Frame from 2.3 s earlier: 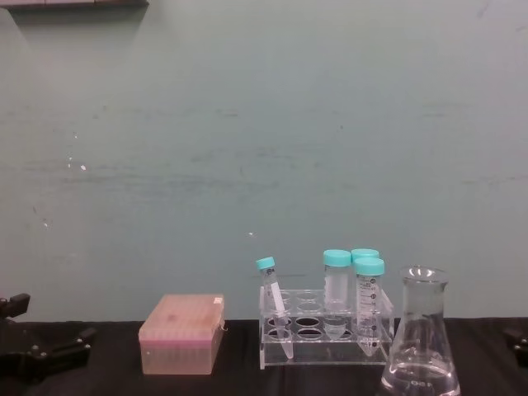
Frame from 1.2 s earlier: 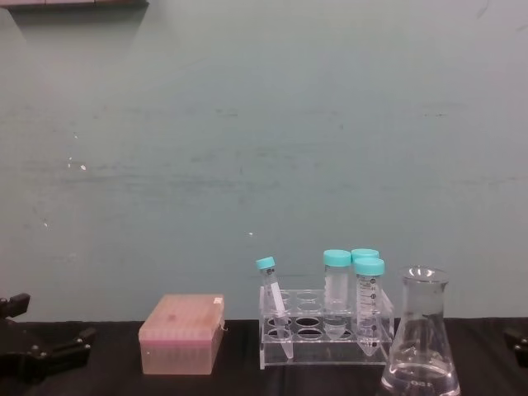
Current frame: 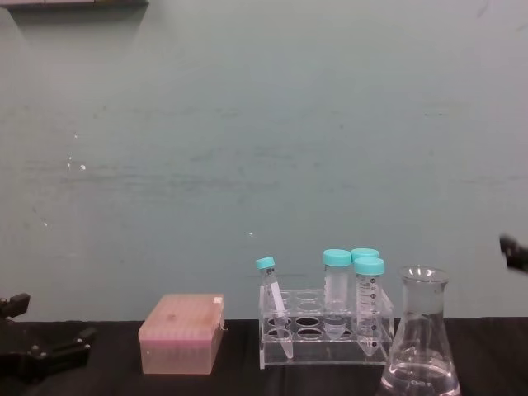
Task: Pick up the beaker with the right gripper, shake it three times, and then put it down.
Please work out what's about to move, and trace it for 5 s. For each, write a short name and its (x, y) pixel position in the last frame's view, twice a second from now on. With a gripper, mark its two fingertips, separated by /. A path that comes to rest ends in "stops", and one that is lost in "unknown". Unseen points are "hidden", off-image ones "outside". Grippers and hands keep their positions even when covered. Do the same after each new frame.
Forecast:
robot's right gripper: (503, 260)/outside (461, 185)/(520, 173) (428, 234)/(481, 222) (421, 292)/(471, 277) (414, 319)/(464, 301) (394, 337)/(443, 315) (378, 330)/(428, 311) (373, 327)/(425, 308) (375, 329)/(427, 311) (381, 326)/(418, 313) (388, 323)/(412, 315)

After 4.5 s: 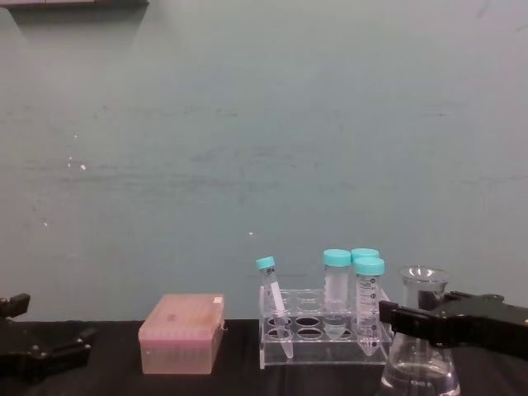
clear glass conical flask: (422, 343) (423, 343) (428, 327) (434, 314) (447, 297) (477, 285) (506, 268) (522, 247) (495, 274) (479, 299) (472, 312)
robot's right gripper: (381, 326)/(418, 313) (388, 323)/(412, 315) (392, 304)/(416, 295) (405, 274)/(429, 270) (446, 243)/(464, 261) (455, 242)/(473, 262) (470, 244)/(491, 222) (477, 252)/(488, 218) (453, 241)/(475, 223) (448, 258)/(472, 255) (439, 273)/(462, 269)

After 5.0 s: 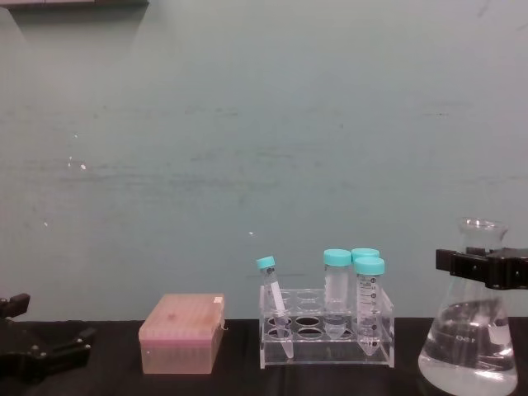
clear glass conical flask: (472, 312) (473, 310) (436, 308) (458, 305) (493, 296) (519, 279) (497, 278) (473, 284) (464, 289) (461, 283) (449, 264)
robot's right gripper: (439, 273)/(462, 269) (440, 272)/(463, 267) (430, 250)/(448, 269) (439, 251)/(455, 275) (454, 261)/(476, 251) (476, 273)/(490, 243) (461, 254)/(481, 237) (438, 245)/(461, 242) (431, 250)/(453, 245) (431, 249)/(454, 244) (437, 203)/(454, 220)

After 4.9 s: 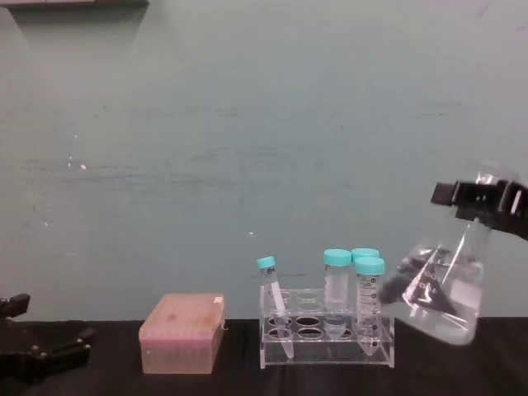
clear glass conical flask: (449, 263) (450, 269) (463, 271) (506, 262) (526, 261) (516, 268) (496, 289) (492, 300) (493, 300) (482, 304) (468, 312)
robot's right gripper: (434, 209)/(453, 220) (449, 207)/(460, 234) (455, 218)/(471, 238) (473, 239)/(491, 218) (486, 262)/(498, 231) (473, 256)/(489, 230) (458, 253)/(479, 243) (454, 264)/(475, 255) (455, 263)/(476, 255) (459, 261)/(481, 254) (432, 273)/(454, 268)

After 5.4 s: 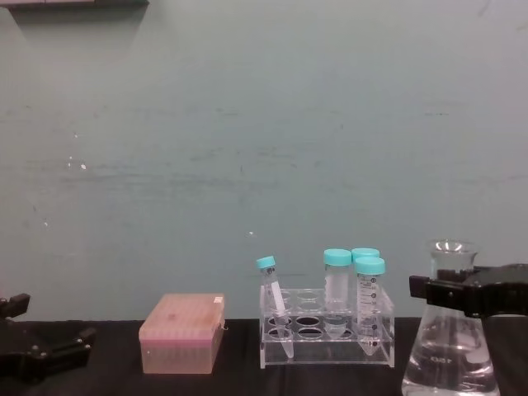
clear glass conical flask: (451, 328) (438, 330) (435, 335) (432, 339) (428, 341) (425, 342) stops
robot's right gripper: (414, 299)/(435, 290) (401, 302)/(422, 293) (398, 310)/(419, 302) (395, 314)/(416, 306) (391, 319)/(412, 311) (388, 318)/(408, 310) (384, 322)/(405, 314) (384, 323)/(405, 315) (385, 324)/(405, 316) (377, 329)/(413, 316) (373, 328)/(418, 310)

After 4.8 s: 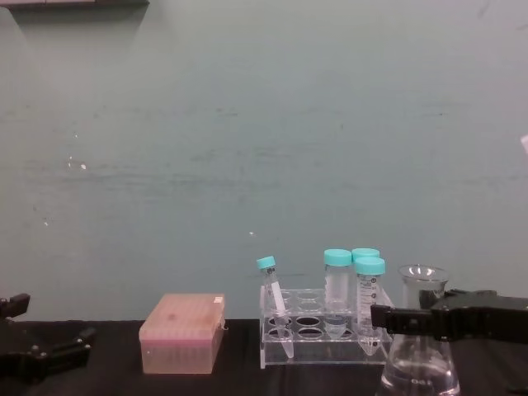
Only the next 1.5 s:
robot's right gripper: (373, 331)/(419, 313) (376, 315)/(421, 298) (385, 268)/(428, 257) (475, 259)/outside

